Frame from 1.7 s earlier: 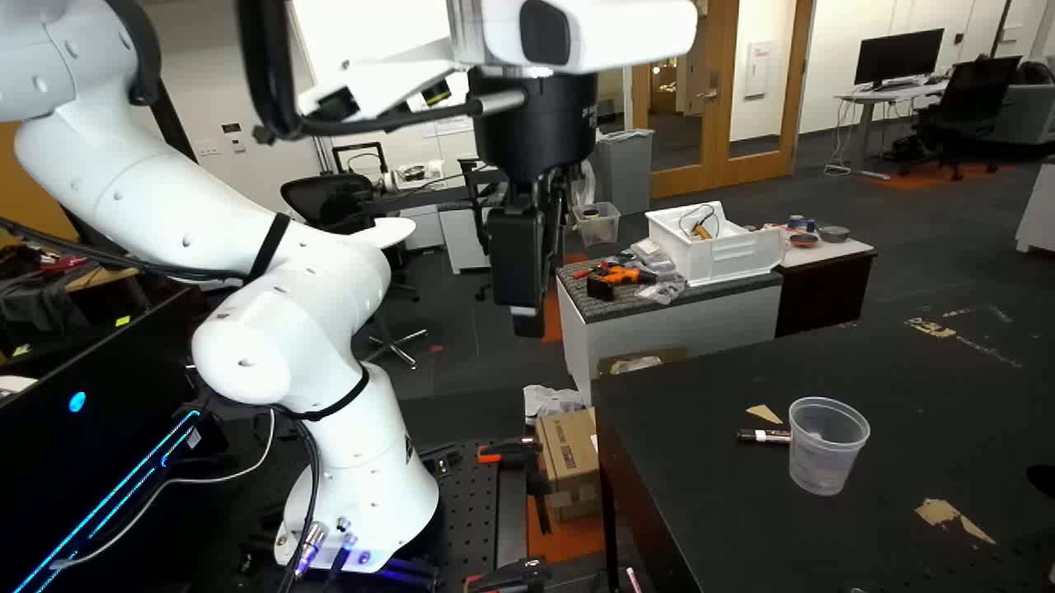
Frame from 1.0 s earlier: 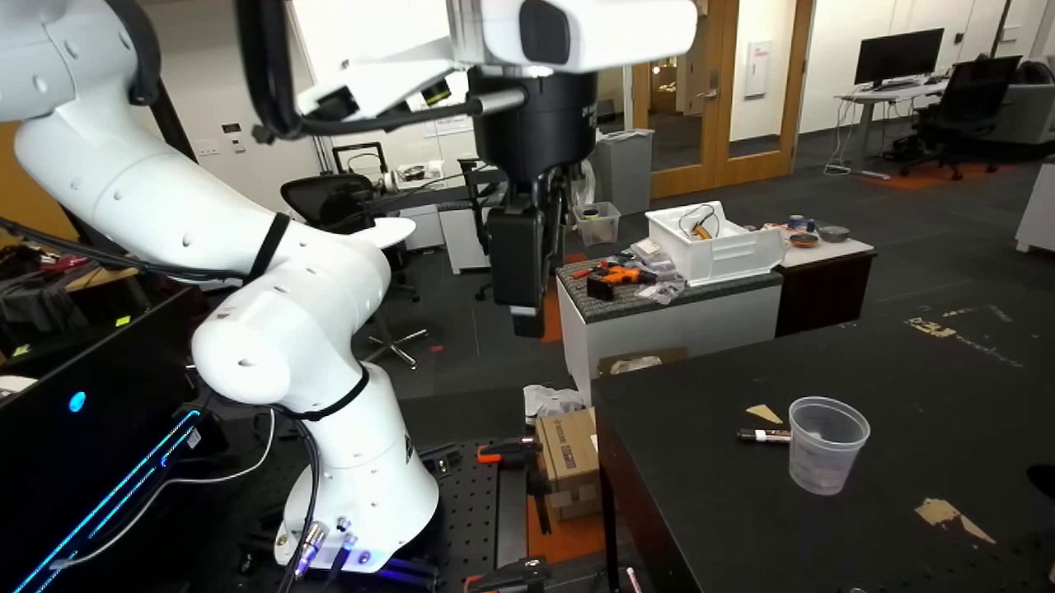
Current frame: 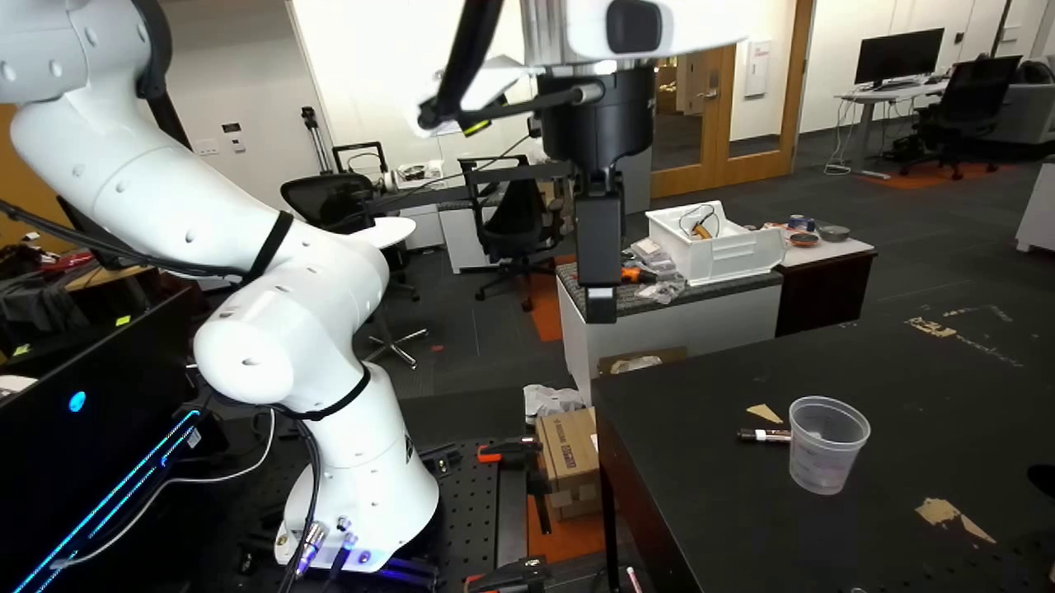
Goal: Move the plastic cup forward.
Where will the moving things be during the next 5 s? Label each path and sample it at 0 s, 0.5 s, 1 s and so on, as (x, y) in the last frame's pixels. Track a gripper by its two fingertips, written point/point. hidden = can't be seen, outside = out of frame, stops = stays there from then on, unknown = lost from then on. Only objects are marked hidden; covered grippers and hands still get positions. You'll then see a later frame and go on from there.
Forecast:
gripper: (608, 319)/(605, 265) (638, 321)/(624, 274) (676, 348)/(660, 295) (710, 352)/(691, 300) (731, 367)/(711, 318) (756, 399)/(738, 347) (755, 427)/(741, 374) (796, 412)/(778, 360) (815, 410)/(799, 359) (807, 434)/(794, 384) (808, 454)/(796, 403)

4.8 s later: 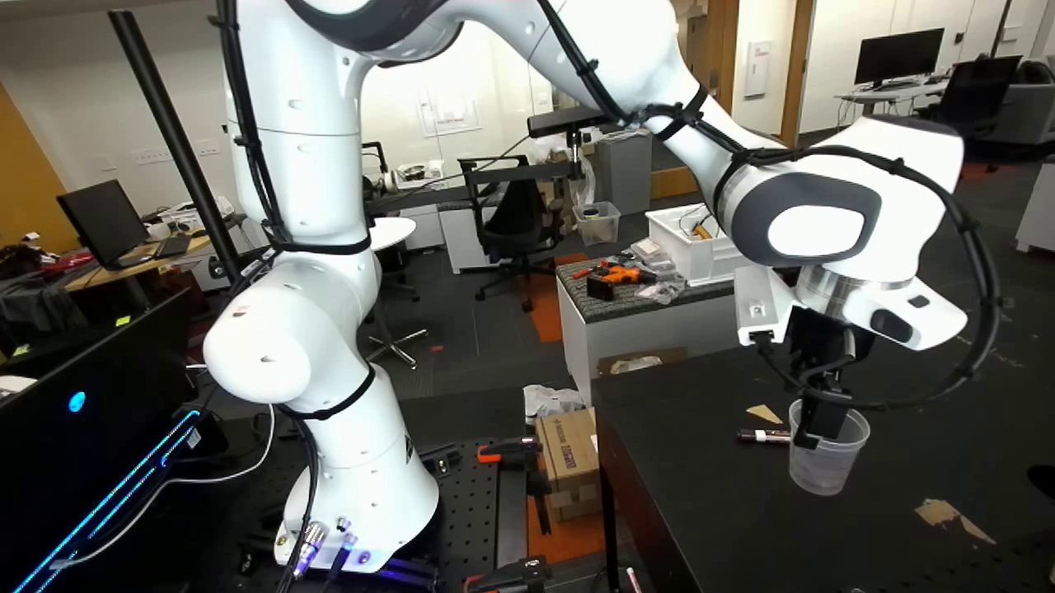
clear plastic cup: (826, 445) (826, 445) (826, 445) (826, 445) (826, 445) (828, 445) (833, 445) (846, 451) (857, 445) (868, 408) (808, 392)
gripper: (807, 445)/(795, 395) (810, 459)/(798, 409) (821, 454)/(806, 404) (816, 452)/(799, 403) (832, 469)/(812, 418) (868, 491)/(844, 437) (874, 499)/(856, 460) (871, 479)/(867, 471) (878, 464)/(876, 460) (893, 421)/(890, 418) (833, 400)/(831, 397)

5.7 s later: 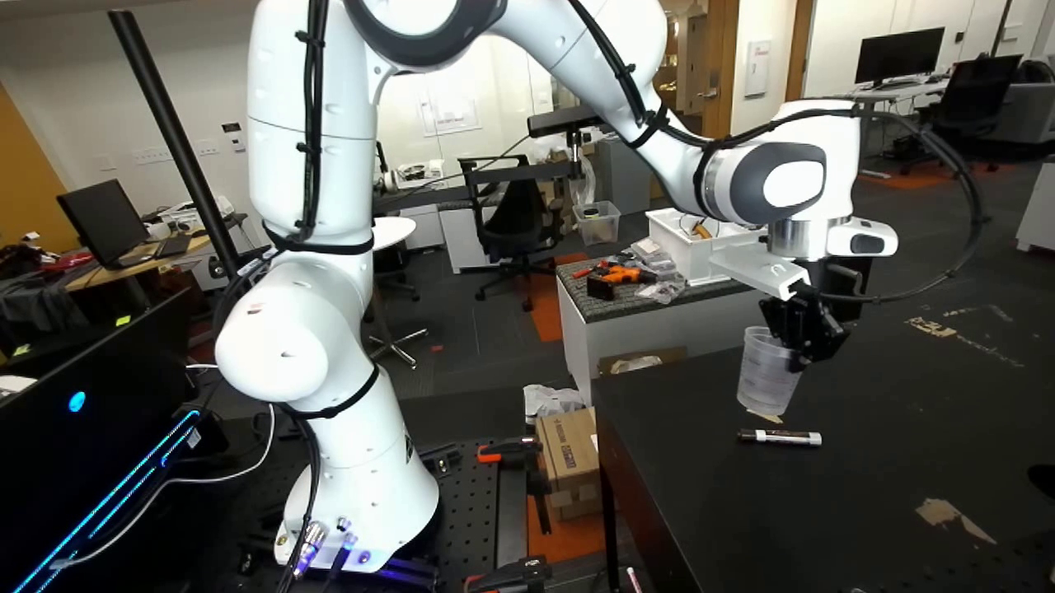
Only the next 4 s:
clear plastic cup: (770, 371) (748, 366) (726, 362) (708, 364) (705, 376) stops
gripper: (800, 374)/(796, 372) (784, 363)/(781, 361) (758, 358)/(754, 357) (728, 356)/(724, 355) (738, 364)/(719, 358) (758, 365)/(713, 351) (773, 353)/(726, 337) (799, 331)/(757, 314) (811, 337)/(773, 316)

